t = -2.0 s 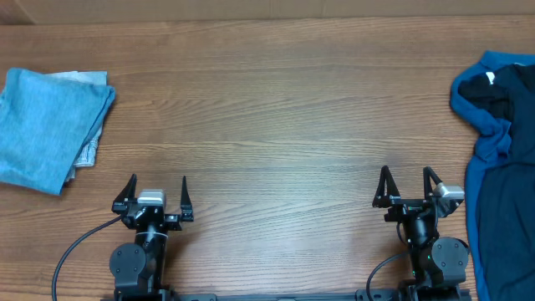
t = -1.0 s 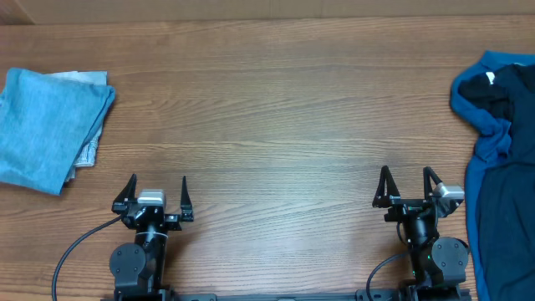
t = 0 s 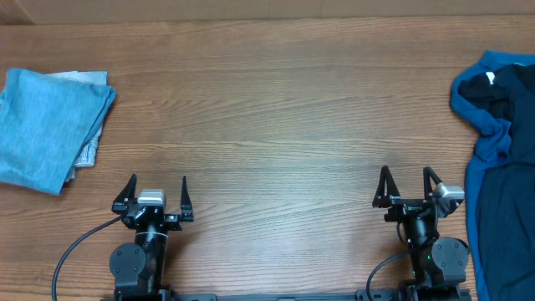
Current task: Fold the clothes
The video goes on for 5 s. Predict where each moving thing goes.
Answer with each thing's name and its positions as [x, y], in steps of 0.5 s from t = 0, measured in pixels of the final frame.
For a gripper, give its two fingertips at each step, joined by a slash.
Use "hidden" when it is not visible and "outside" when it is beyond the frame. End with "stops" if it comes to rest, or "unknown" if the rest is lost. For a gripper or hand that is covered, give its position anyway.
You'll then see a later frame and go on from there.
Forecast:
robot's right gripper: [383, 168]/[425, 167] [383, 168]/[425, 167] [383, 168]/[425, 167] [382, 168]/[425, 167] [382, 168]/[425, 167] [383, 168]/[425, 167] [385, 163]/[428, 161] [445, 81]/[504, 98] outside outside outside

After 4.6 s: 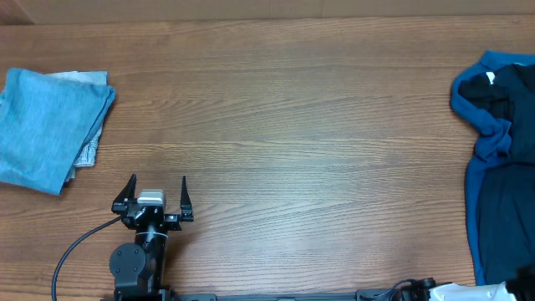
dark navy shirt: [513, 189] [513, 189] [513, 189] [513, 189] [513, 189] [513, 189] [513, 184] [420, 109] [382, 111] [361, 111] [340, 111]
robot's right gripper: outside outside outside outside outside outside [518, 115]/[519, 116] [297, 76]/[297, 76] [266, 63]/[266, 63] [225, 68]/[225, 67] [223, 75]/[255, 64]

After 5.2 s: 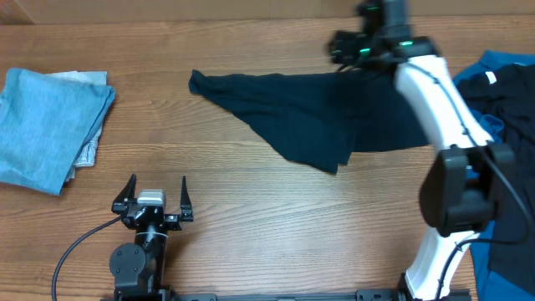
robot's left gripper: [135, 176]/[181, 176] [129, 177]/[176, 176] [180, 168]/[221, 193] [234, 99]/[268, 128] [290, 113]/[318, 139] [313, 114]/[343, 142] [315, 118]/[345, 141] [311, 124]/[340, 147] [321, 127]/[328, 133] [330, 125]/[356, 141] [329, 136]/[330, 137]
robot's right gripper: [321, 56]/[348, 57] [398, 60]/[398, 60] [393, 77]/[394, 77] [390, 89]/[390, 89] [387, 87]/[387, 87] [382, 90]/[385, 90] stops

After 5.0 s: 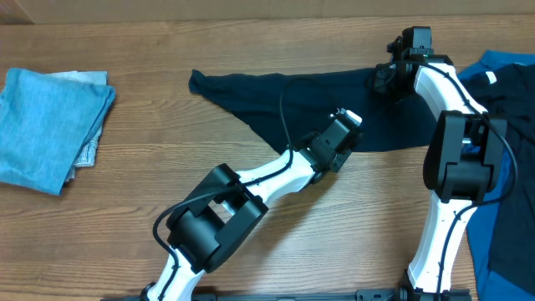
dark navy shirt: [331, 111] [321, 115] [320, 126] [321, 129] [321, 129] [321, 129] [324, 129] [329, 130] [343, 136] [348, 140] [348, 141]
robot's left gripper: [329, 136]/[330, 137] [291, 161]/[292, 162] [282, 222]/[283, 223] [231, 157]/[268, 161] [202, 129]/[233, 120] [202, 127]/[235, 119] [205, 110]/[237, 103] [203, 105]/[235, 100] [198, 103]/[231, 98] [196, 103]/[230, 98] [194, 115]/[227, 106]
robot's right gripper: [379, 91]/[385, 92] [379, 91]/[385, 92] [379, 82]/[386, 83] [372, 69]/[395, 71] [356, 105]/[376, 107] [366, 107]/[371, 107] [397, 113]/[397, 113] [426, 158]/[426, 158] [451, 193]/[451, 193] [453, 192]/[493, 203] [389, 93]/[406, 96]

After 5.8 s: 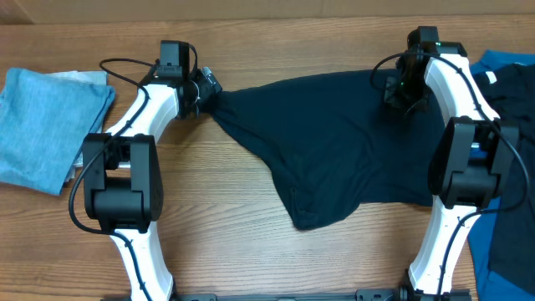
dark navy shirt: [348, 141] [346, 142] [345, 142] [344, 142] [344, 142] [344, 142] [344, 142] [343, 141] [338, 135] [335, 130] [333, 126]
robot's left gripper: [192, 101]/[214, 84] [204, 86]/[204, 86] [219, 87]/[219, 87] [180, 103]/[207, 93] [190, 107]/[215, 104] [192, 95]/[214, 91] [193, 102]/[212, 102] [200, 91]/[200, 91] [198, 45]/[198, 45] [186, 37]/[187, 37] [200, 39]/[239, 40]
robot's right gripper: [391, 112]/[397, 113] [391, 112]/[398, 113] [391, 112]/[398, 113] [391, 111]/[398, 112] [391, 111]/[398, 112] [390, 111]/[398, 112] [390, 110]/[398, 112] [390, 110]/[398, 111] [390, 106]/[398, 107] [388, 94]/[395, 95] [396, 99]/[417, 104]

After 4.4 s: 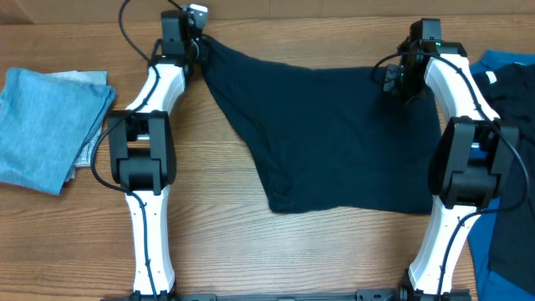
dark navy shirt: [335, 130] [333, 126] [333, 126] [333, 126] [333, 126] [333, 126] [333, 126] [333, 126] [332, 126] [326, 127] [316, 128]
robot's left gripper: [197, 38]/[197, 38] [170, 11]/[208, 13] [263, 75]/[309, 86] [225, 78]/[282, 94] [229, 84]/[281, 96] [239, 84]/[290, 92] [260, 129]/[293, 130] [262, 141]/[286, 140] [272, 141]/[275, 141] [220, 127]/[223, 127] [193, 181]/[199, 180]
robot's right gripper: [390, 96]/[397, 97] [390, 98]/[401, 100] [393, 102]/[428, 113] stops

